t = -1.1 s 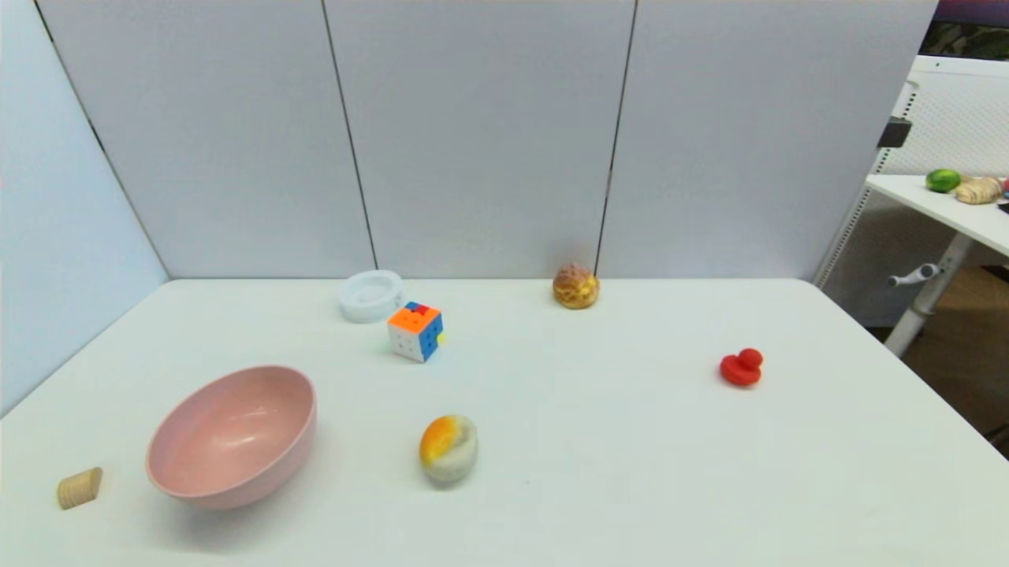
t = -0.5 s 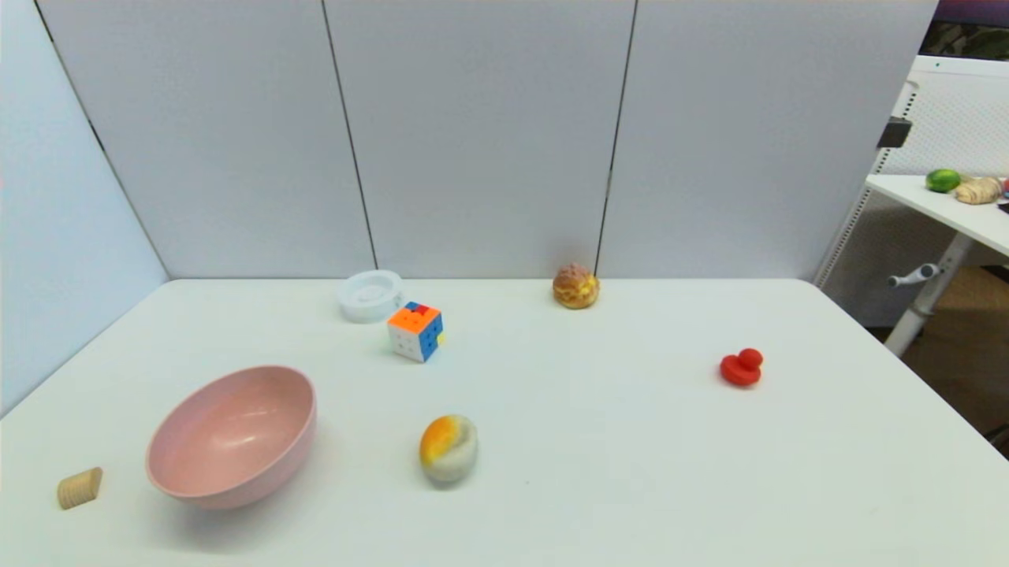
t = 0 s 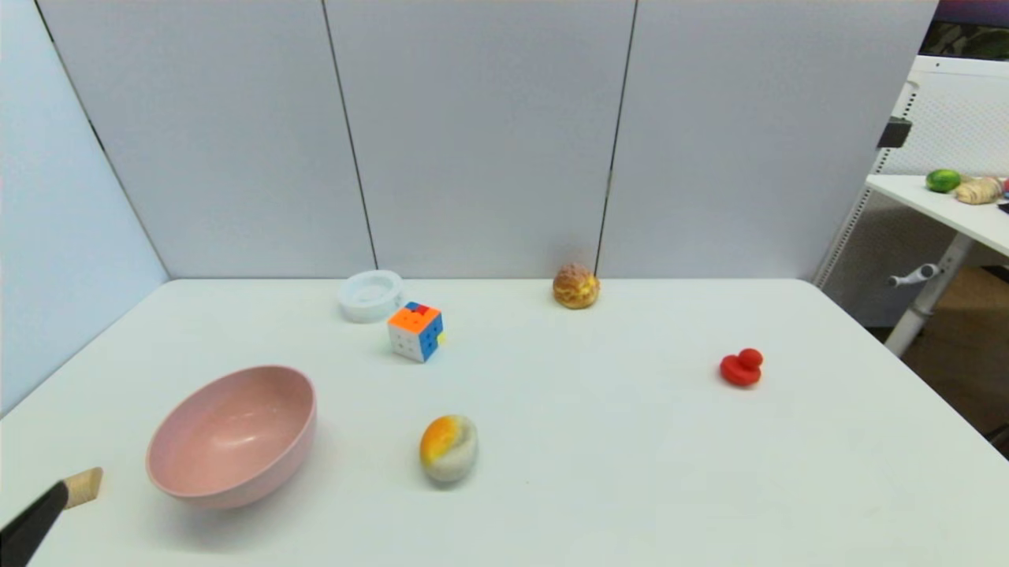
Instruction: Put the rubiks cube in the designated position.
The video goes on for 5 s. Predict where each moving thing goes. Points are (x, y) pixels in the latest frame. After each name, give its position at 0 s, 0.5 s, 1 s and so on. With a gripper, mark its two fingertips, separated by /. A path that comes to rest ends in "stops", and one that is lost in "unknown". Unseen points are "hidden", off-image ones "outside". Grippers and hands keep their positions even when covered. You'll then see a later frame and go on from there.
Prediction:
rubiks cube: (416, 332) (416, 332) (416, 332) (416, 332) (415, 332) (409, 326) (386, 303) (299, 288) (289, 327) (296, 337) (300, 346)
robot's left gripper: outside/(44, 499) (168, 193)/(266, 229) (336, 277)/(399, 312) (382, 309)/(436, 339) (399, 307)/(449, 333) (403, 325)/(431, 339) (376, 291)/(406, 304) (286, 285)/(320, 294) (277, 330)/(311, 338) (285, 330)/(319, 338) (279, 317)/(329, 330)

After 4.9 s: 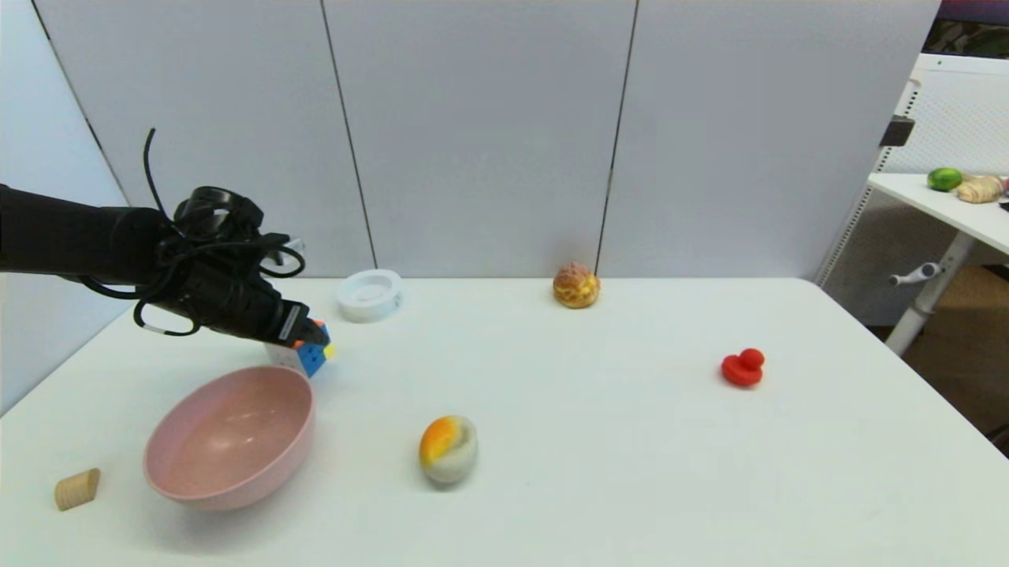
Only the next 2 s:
robot's left gripper: (282, 330)/(328, 341) (247, 236)/(311, 250) (110, 266)/(211, 285) outside outside

